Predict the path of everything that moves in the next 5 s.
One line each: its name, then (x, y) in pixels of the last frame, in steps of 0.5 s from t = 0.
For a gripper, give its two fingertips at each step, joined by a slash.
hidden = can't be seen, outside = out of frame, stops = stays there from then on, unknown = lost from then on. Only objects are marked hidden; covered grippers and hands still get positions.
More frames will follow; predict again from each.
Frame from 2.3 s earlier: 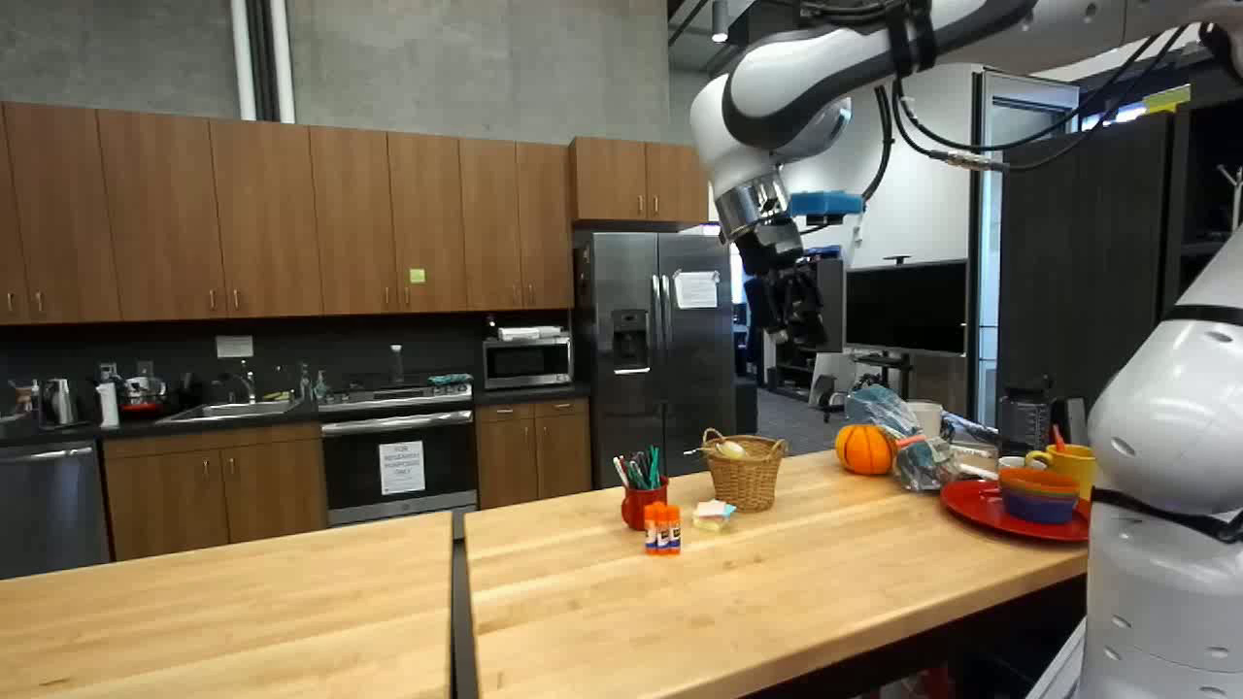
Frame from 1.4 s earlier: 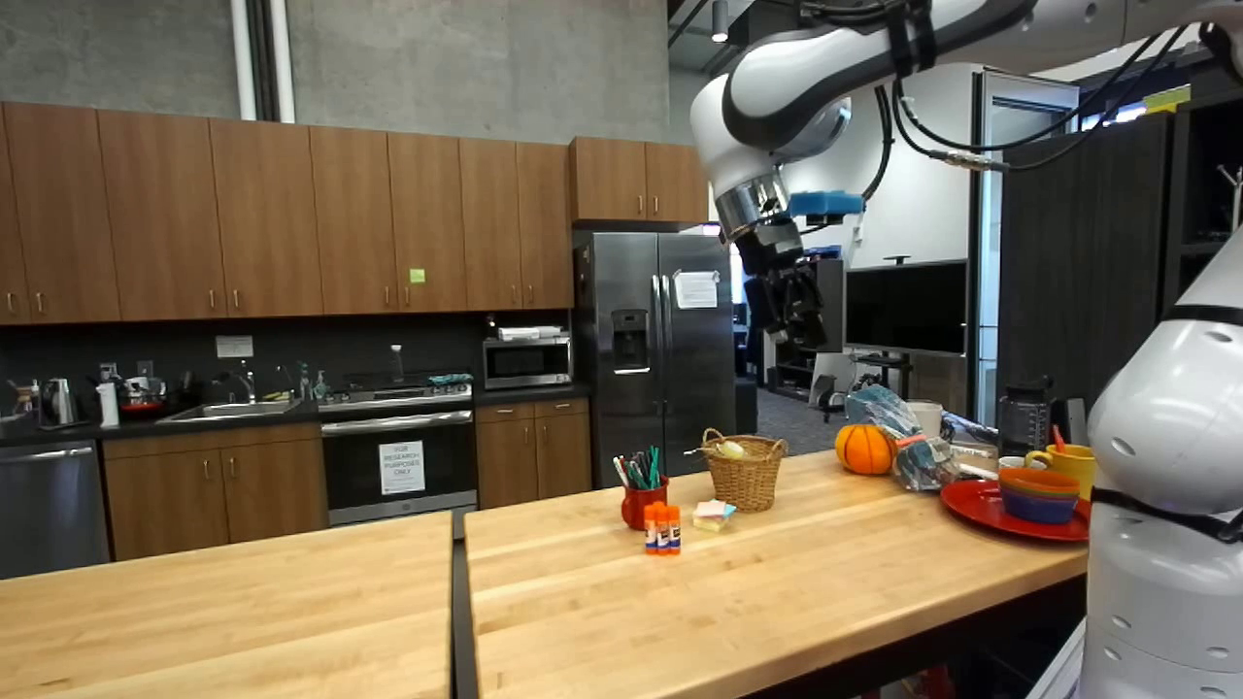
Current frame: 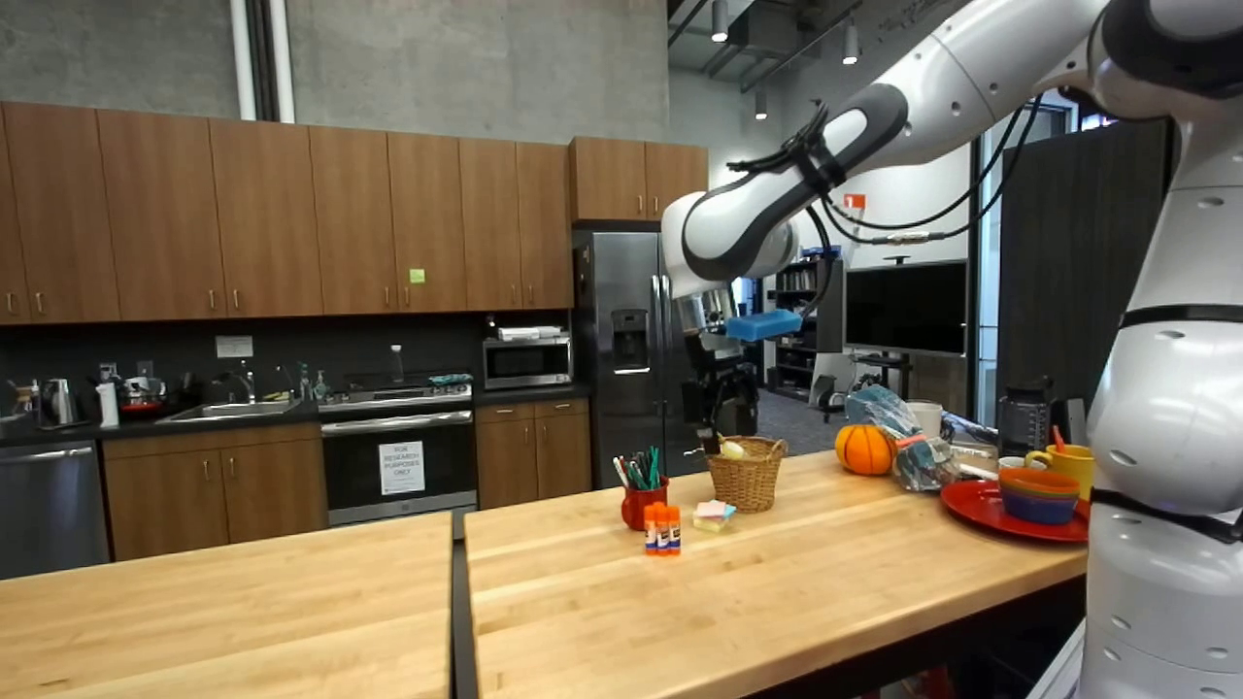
orange-capped glue stick: (662, 532) (662, 532) (662, 532) (662, 532) (662, 532) (662, 532) (662, 532) (662, 532) (660, 534) (650, 542) (629, 556)
orange-capped glue stick: (674, 530) (674, 530) (674, 530) (674, 530) (674, 530) (674, 530) (674, 530) (674, 530) (671, 550) (668, 566) (668, 567)
gripper: (746, 438)/(715, 455) (733, 485)/(699, 504) (711, 511)/(676, 532) (703, 509)/(668, 531) (702, 509)/(667, 531) (703, 519)/(670, 543) (689, 529)/(657, 553) (679, 519)/(650, 541) (671, 538)/(659, 549) (664, 545)/(658, 551) (641, 561)/(634, 568)

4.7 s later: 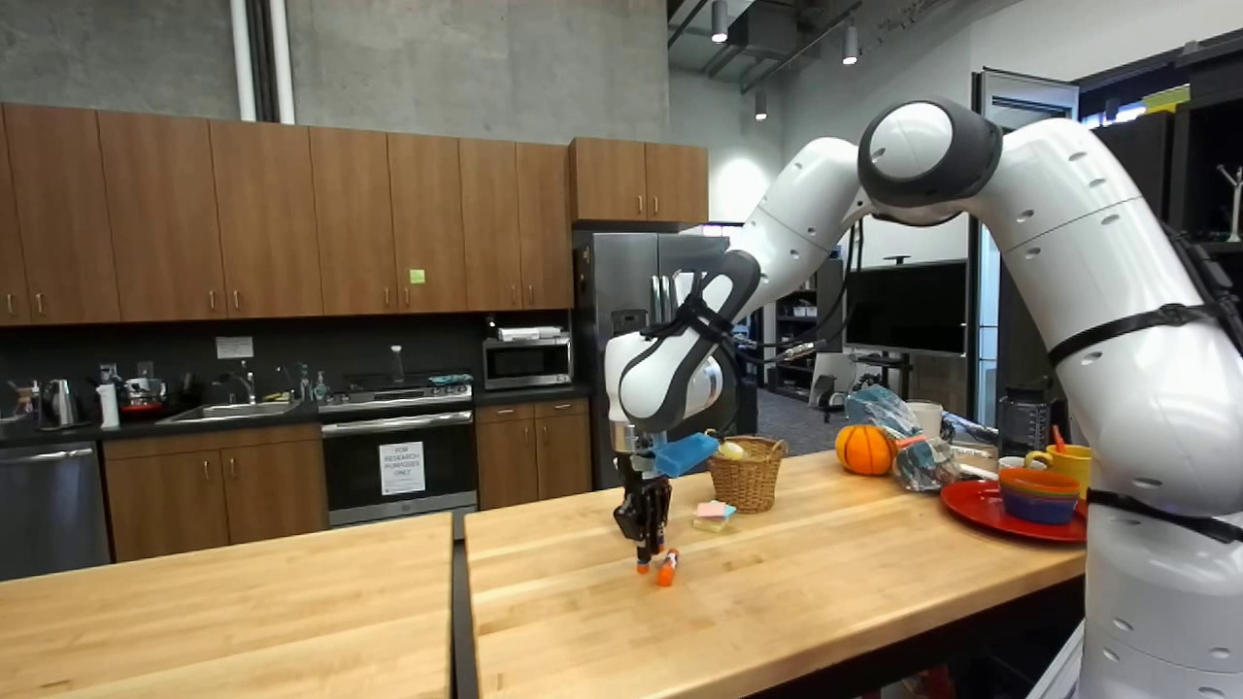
orange-capped glue stick: (643, 548) (617, 564) (583, 582) (577, 585) stops
gripper: (653, 552)/(646, 558) (629, 570)/(622, 576) (594, 590)/(587, 598) (584, 591)/(565, 612) (580, 556)/(552, 584) (605, 505)/(576, 525) (610, 505)/(599, 525) (631, 503)/(631, 526) (643, 504)/(647, 526) (649, 517)/(651, 528) (650, 522)/(651, 528)

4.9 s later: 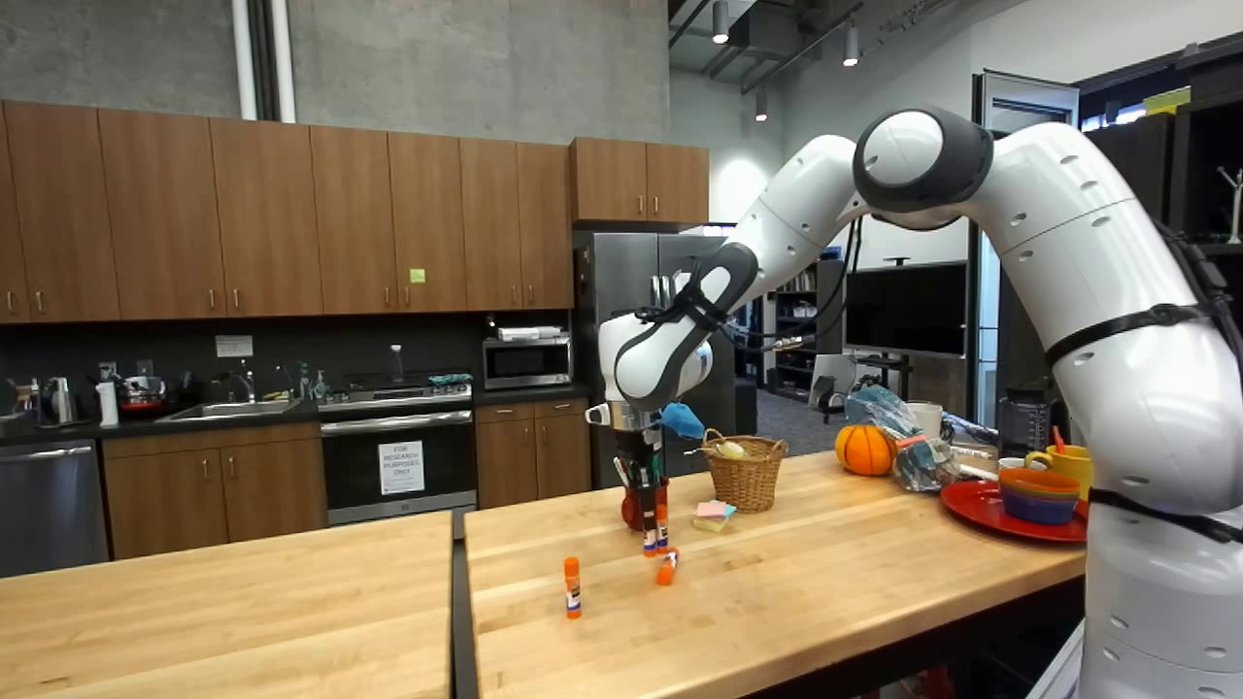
orange-capped glue stick: (649, 534) (646, 522) (655, 493) (679, 457) (703, 421) (712, 427) (726, 447) stops
gripper: (650, 522)/(652, 528) (647, 517)/(648, 522) (652, 481)/(653, 486) (684, 438)/(684, 444) (706, 424)/(705, 431) (719, 422)/(718, 429) (725, 439)/(723, 452) (723, 427)/(715, 456) (718, 442)/(703, 469) (730, 482)/(713, 507) (725, 502)/(706, 529)

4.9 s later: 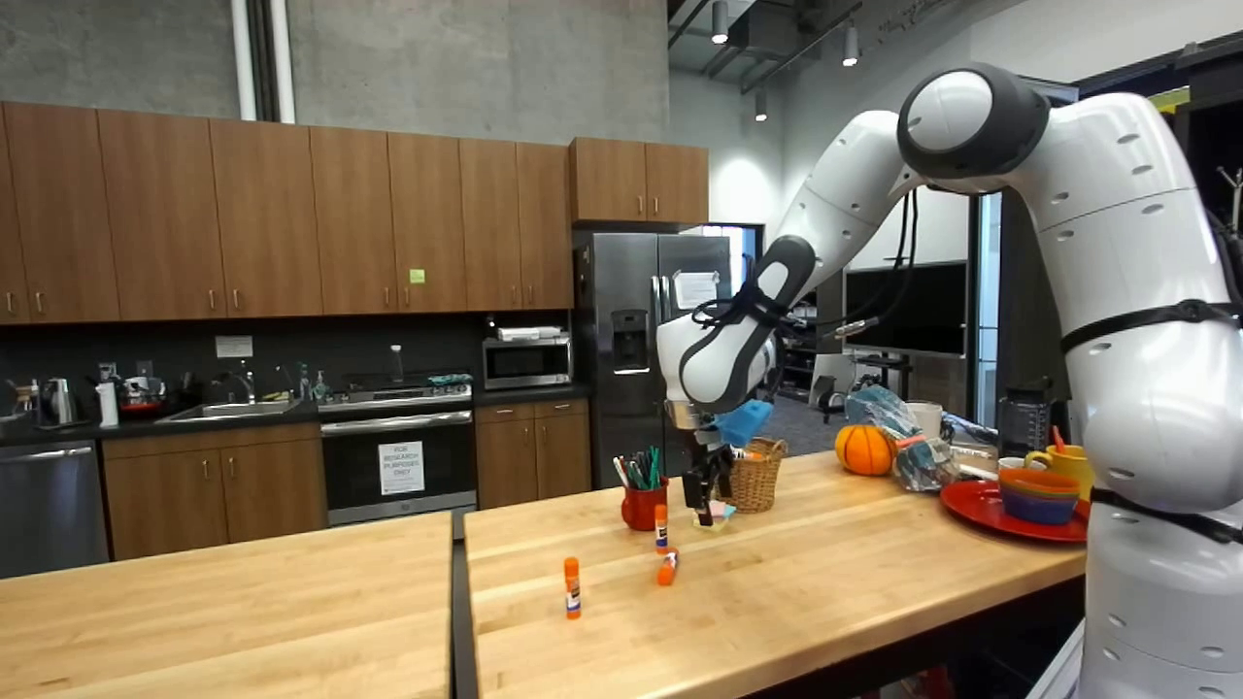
pink sticky note pad: (711, 509) (711, 509) (711, 509) (711, 509) (713, 509) (719, 493) (726, 478) (735, 447) (744, 419) (747, 444) (744, 513)
blue sticky note pads: (721, 513) (721, 513) (721, 513) (721, 513) (723, 513) (727, 496) (732, 480) (740, 449) (749, 421) (753, 449) (752, 524)
gripper: (727, 498)/(709, 524) (723, 498)/(705, 527) (725, 499)/(708, 528) (725, 500)/(707, 529) (725, 509)/(710, 533) (719, 514)/(712, 527) (724, 502)/(720, 509) (733, 460)/(730, 466) (744, 433)/(743, 437) (751, 421)/(752, 428) (742, 428)/(745, 436)

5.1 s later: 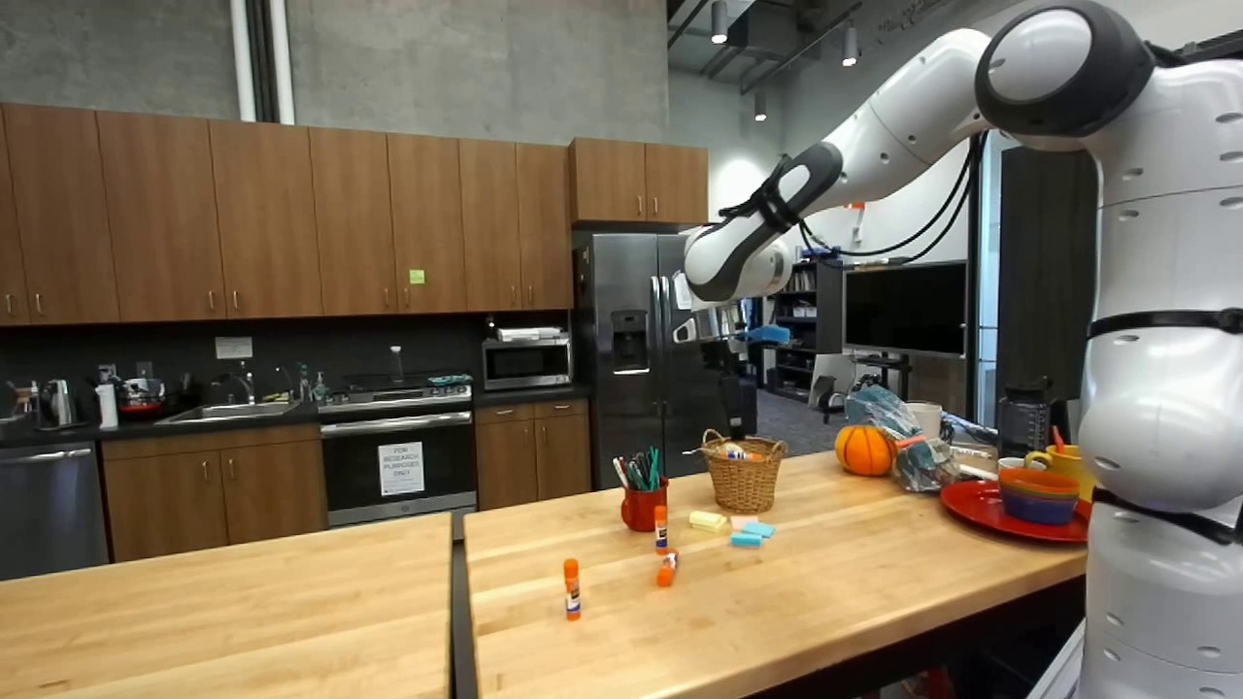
yellow sticky note pad: (709, 518) (709, 518) (709, 518) (709, 518) (709, 519) (708, 519) (700, 510) (680, 494) (660, 478) (639, 491) (635, 569)
gripper: (737, 432)/(740, 440) (716, 471)/(716, 486) (719, 494)/(714, 516) (717, 501)/(706, 526) (718, 507)/(704, 531) (710, 518)/(703, 529) (709, 508)/(704, 516) (695, 481)/(691, 486) (668, 480)/(664, 485) (644, 487)/(640, 494) (640, 476)/(629, 492)

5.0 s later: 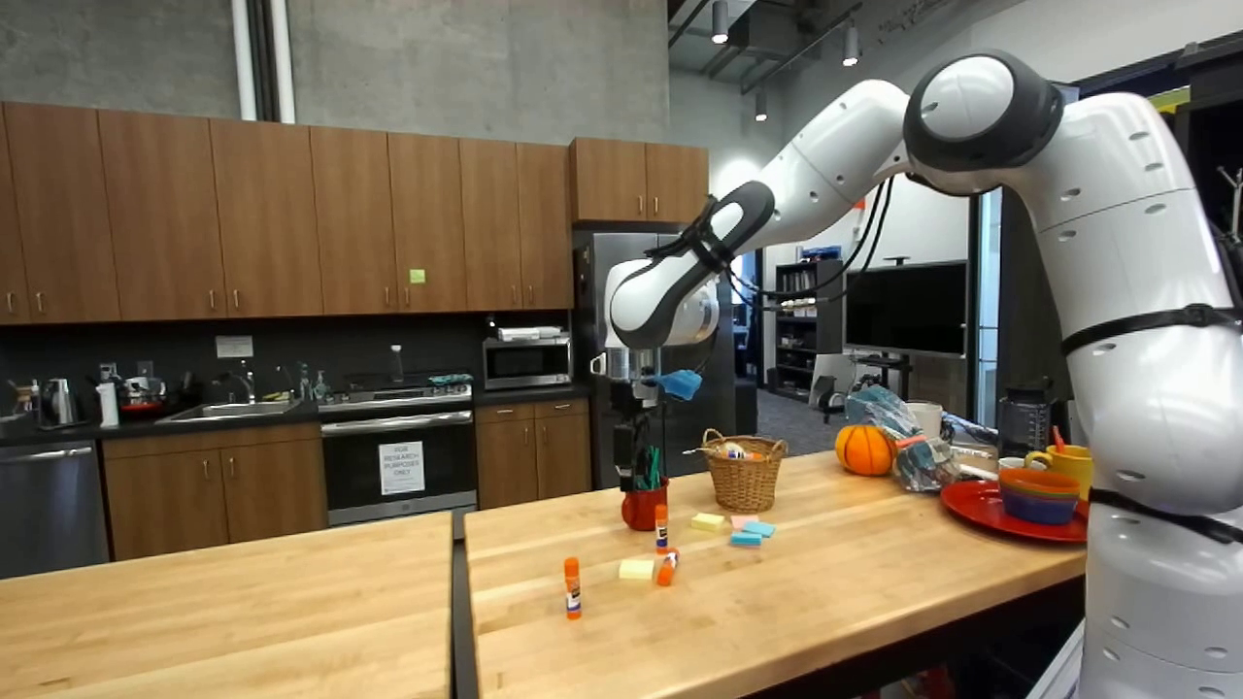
red mug with pens: (643, 505) (643, 505) (643, 505) (643, 505) (639, 507) (636, 508) (620, 516) (601, 524) (590, 525) (583, 522) (574, 523)
gripper: (640, 476)/(629, 492) (634, 496)/(616, 518) (637, 502)/(619, 527) (636, 489)/(618, 515) (633, 487)/(614, 513) (634, 507)/(620, 525) (615, 519)/(612, 521) (588, 528)/(585, 529) (578, 520)/(575, 521) (568, 514)/(564, 514) (553, 515)/(549, 514)

